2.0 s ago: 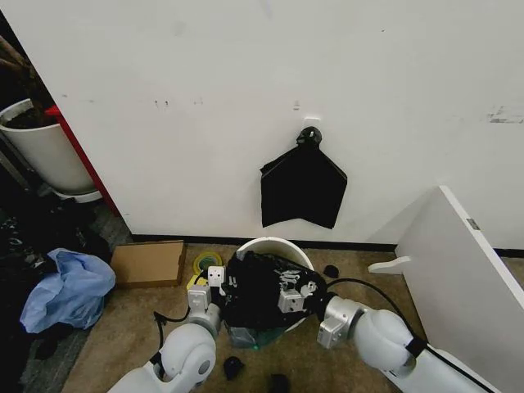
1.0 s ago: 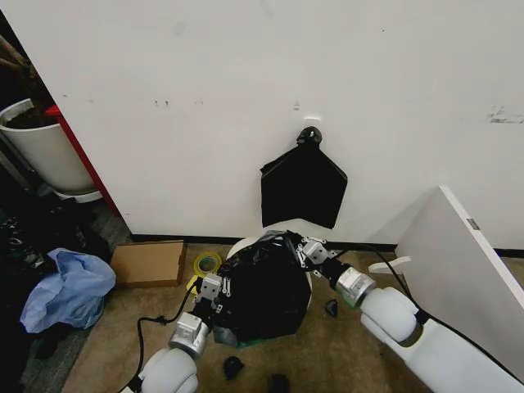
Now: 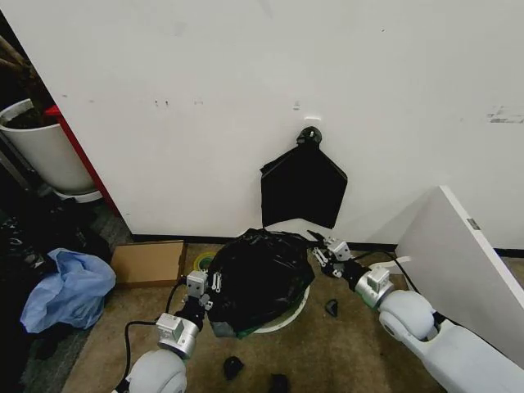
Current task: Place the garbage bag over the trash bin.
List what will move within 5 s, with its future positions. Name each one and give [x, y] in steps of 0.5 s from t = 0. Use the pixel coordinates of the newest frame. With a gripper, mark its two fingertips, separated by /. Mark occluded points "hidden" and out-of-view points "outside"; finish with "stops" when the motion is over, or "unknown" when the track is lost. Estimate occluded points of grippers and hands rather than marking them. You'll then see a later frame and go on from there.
black garbage bag: [258, 280] [256, 278] [257, 276] [261, 276] [259, 275] [258, 273] [257, 271] [258, 265] [259, 257] [260, 250] [261, 249]
white round trash bin: [264, 285] [260, 281] [259, 278] [263, 276] [261, 275] [260, 272] [259, 269] [259, 263] [259, 256] [259, 249] [260, 248]
robot's left gripper: [222, 257]/[222, 257] [215, 262]/[216, 262] [220, 257]/[221, 257] [226, 254]/[226, 254] [224, 252]/[225, 252] [217, 252]/[218, 252] [216, 248]/[217, 248] [215, 251]/[216, 251] [215, 247]/[215, 247] [220, 247]/[220, 247] [223, 249]/[224, 249]
robot's right gripper: [307, 235]/[303, 238] [339, 221]/[319, 227] [319, 251]/[287, 262] [313, 264]/[294, 273] [305, 272]/[302, 274] [312, 271]/[312, 271] [307, 283]/[307, 283] [312, 275]/[301, 278] [320, 296]/[291, 294] [288, 308]/[262, 301] [273, 306]/[260, 303]

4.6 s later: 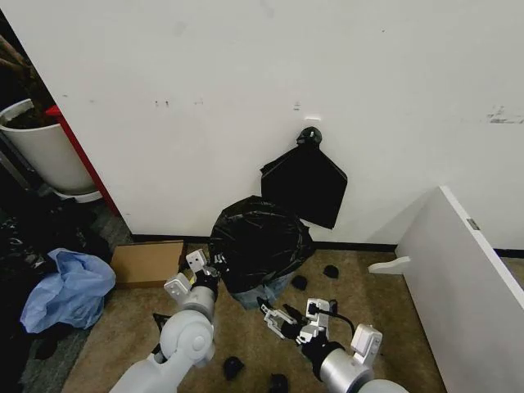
black garbage bag: [260, 248] [261, 249] [262, 249] [262, 250] [260, 250] [261, 251] [263, 251] [262, 252] [266, 257] [263, 257] [258, 253]
white round trash bin: [260, 248] [260, 248] [261, 248] [261, 248] [259, 249] [260, 250] [261, 251] [261, 251] [265, 257] [263, 257] [259, 253]
robot's left gripper: [221, 248]/[221, 248] [224, 249]/[224, 249] [225, 251]/[226, 251] [223, 250]/[223, 250] [222, 251]/[222, 250] [223, 253]/[223, 253] [223, 253]/[223, 253] [225, 253]/[225, 253] [227, 261]/[228, 261] [225, 262]/[226, 262] [220, 257]/[221, 257]
robot's right gripper: [285, 306]/[260, 300] [272, 305]/[262, 303] [268, 304]/[268, 304] [277, 320]/[276, 320] [270, 311]/[258, 311] [272, 305]/[263, 304] [269, 303]/[269, 303] [277, 318]/[277, 318] [291, 303]/[291, 303] [296, 311]/[290, 312] [323, 326]/[301, 326]

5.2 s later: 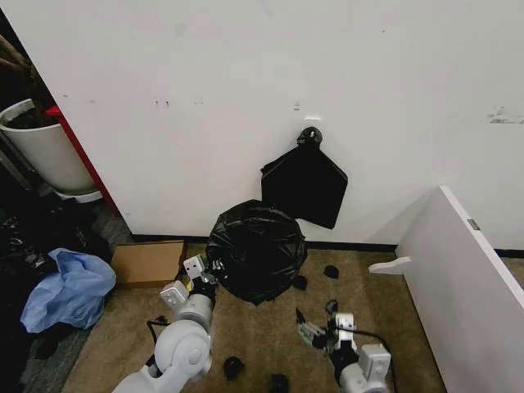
black garbage bag: [256, 251] [272, 261] [284, 267] [284, 275] [287, 277] [286, 277] [282, 276] [283, 278] [286, 280] stops
white round trash bin: [257, 251] [271, 262] [283, 268] [283, 276] [286, 278] [285, 278] [282, 277] [283, 279] [285, 281] stops
robot's left gripper: [220, 254]/[220, 254] [231, 253]/[231, 253] [247, 253]/[247, 253] [244, 260]/[244, 260] [247, 263]/[247, 263] [246, 263]/[246, 263] [241, 261]/[241, 261] [241, 263]/[241, 263] [244, 265]/[244, 265] stops
robot's right gripper: [329, 316]/[299, 316] [307, 280]/[284, 282] [285, 274]/[282, 274] [277, 269]/[276, 269] [278, 268]/[277, 268] [285, 268]/[284, 268] [281, 265]/[281, 265] [285, 258]/[285, 258] [282, 259]/[282, 259] [284, 261]/[284, 261] [281, 273]/[281, 273]

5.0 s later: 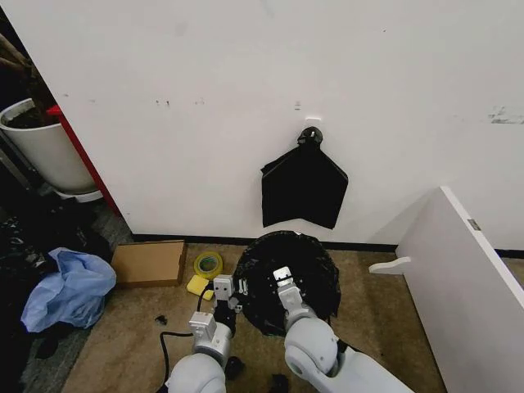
black garbage bag: [287, 283] [293, 287] [295, 291] [292, 291] [294, 293] [278, 281] [273, 276] stops
white round trash bin: [287, 284] [293, 287] [295, 292] [294, 292] [296, 293] [280, 281] [273, 277] [272, 279] stops
robot's left gripper: [245, 266]/[245, 266] [250, 269]/[250, 269] [252, 270]/[252, 270] [251, 269]/[252, 269] [253, 270]/[254, 270] [241, 267]/[241, 267] [240, 274]/[240, 274] [238, 276]/[239, 275] [225, 278]/[241, 271] [204, 275]/[237, 273] [167, 278]/[212, 281]
robot's right gripper: [281, 273]/[281, 273] [286, 262]/[286, 262] [282, 271]/[282, 271] [289, 269]/[288, 269] [287, 267]/[287, 267] [270, 262]/[267, 263] [305, 246]/[283, 253] [344, 260]/[309, 265] [344, 256]/[309, 260] [381, 260]/[345, 254] [412, 282]/[367, 279]

